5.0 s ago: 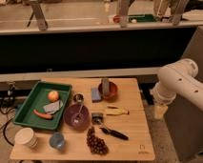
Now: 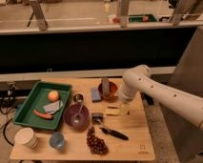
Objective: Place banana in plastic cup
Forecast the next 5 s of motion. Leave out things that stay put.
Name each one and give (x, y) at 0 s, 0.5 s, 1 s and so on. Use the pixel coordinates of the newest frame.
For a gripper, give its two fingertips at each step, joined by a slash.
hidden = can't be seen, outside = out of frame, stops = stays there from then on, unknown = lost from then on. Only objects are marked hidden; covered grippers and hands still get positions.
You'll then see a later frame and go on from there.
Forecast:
robot's right gripper: (121, 115)/(115, 96) (119, 116)/(114, 97) (117, 116)/(112, 98) (116, 117)/(111, 99) (115, 118)/(110, 100) (114, 119)/(110, 101) (114, 119)/(109, 102) (111, 114)/(109, 106) (110, 110)/(110, 108) (112, 113)/(109, 101) (113, 119)/(108, 102)

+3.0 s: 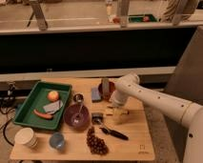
yellow banana: (117, 111) (117, 111) (117, 111) (117, 111) (117, 111) (116, 110) (116, 109) (116, 109) (115, 108) (115, 107) (115, 106)
robot's right gripper: (114, 119)/(109, 102) (111, 114)/(109, 106) (110, 110)/(110, 108) (112, 113)/(109, 101) (113, 119)/(108, 102) (115, 119)/(110, 102) (116, 119)/(112, 101) (118, 120)/(116, 103) (118, 115)/(118, 108) (119, 114)/(119, 108) (120, 108)/(120, 106)

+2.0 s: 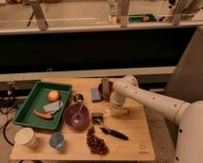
yellow banana: (117, 111) (116, 110) (116, 109) (116, 109) (115, 108) (115, 107) (115, 106) (114, 106) (114, 105) (114, 104) (113, 103)
robot's right gripper: (113, 119)/(108, 102) (115, 119)/(110, 102) (116, 119)/(112, 101) (118, 120)/(116, 103) (118, 115)/(118, 108) (119, 114)/(119, 108) (120, 108)/(120, 106) (119, 105)/(118, 104) (116, 104)/(115, 103) (113, 103)/(113, 102) (109, 103)/(109, 102)

